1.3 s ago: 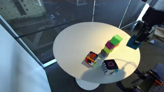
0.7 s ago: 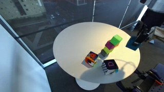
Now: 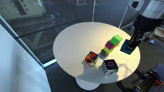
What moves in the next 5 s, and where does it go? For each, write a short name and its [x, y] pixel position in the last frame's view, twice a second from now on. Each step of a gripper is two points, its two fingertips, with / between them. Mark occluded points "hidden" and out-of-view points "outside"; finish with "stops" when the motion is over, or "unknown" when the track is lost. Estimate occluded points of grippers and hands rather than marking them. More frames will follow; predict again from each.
blue cube: [128, 47] [122, 50] [118, 53] [116, 57] [114, 60] [112, 62] stops
gripper: [130, 44]/[128, 50] [124, 47]/[122, 52] [120, 50]/[117, 56] [118, 54]/[115, 60] [116, 57]/[113, 62] [114, 59]/[110, 64] [113, 59]/[109, 64] [114, 56]/[108, 64] [114, 54]/[107, 61] [119, 48]/[112, 56] [128, 43]/[121, 51]

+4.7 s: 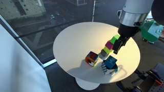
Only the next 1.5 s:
gripper: [123, 45]/[116, 53] [132, 40]/[126, 48] [140, 32]/[133, 39] [147, 25]/[140, 31]

